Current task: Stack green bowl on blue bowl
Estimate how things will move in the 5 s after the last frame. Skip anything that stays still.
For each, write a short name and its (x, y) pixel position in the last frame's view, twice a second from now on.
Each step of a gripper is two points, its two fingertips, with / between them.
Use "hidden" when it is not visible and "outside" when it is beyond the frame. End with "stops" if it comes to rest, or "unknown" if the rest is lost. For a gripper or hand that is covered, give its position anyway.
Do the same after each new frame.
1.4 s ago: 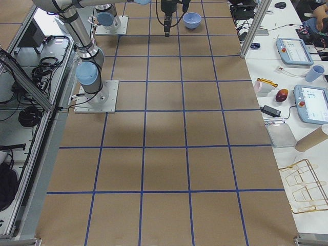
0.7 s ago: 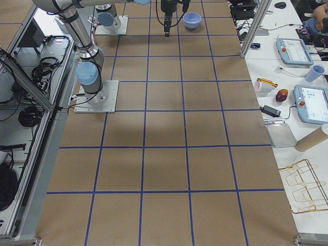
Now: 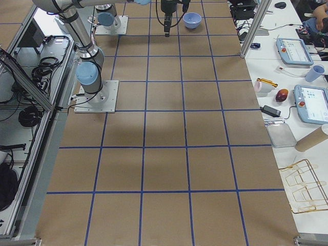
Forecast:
robot's left gripper: outside outside outside outside outside outside outside outside/(168, 0) outside/(166, 2) (167, 0)/(166, 4) (166, 2)/(165, 5)

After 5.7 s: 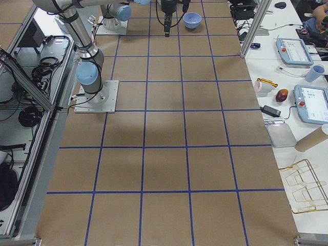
robot's left gripper: (165, 4)/(165, 5) (165, 4)/(165, 4) (165, 3)/(165, 3) (165, 3)/(165, 3) (166, 3)/(166, 3) outside outside outside outside (187, 2)/(187, 3) (191, 7)/(191, 7)

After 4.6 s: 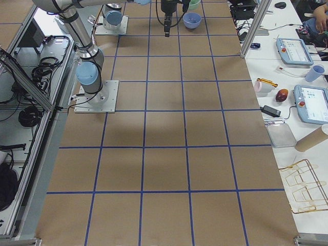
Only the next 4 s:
green bowl: (192, 2) (192, 5) (193, 8) (193, 12) (193, 15) stops
robot's left gripper: (188, 3)/(188, 4) (191, 7)/(191, 7) (190, 9)/(190, 9) (190, 10)/(190, 10) (189, 9)/(190, 11) (188, 2)/(190, 6) outside outside outside

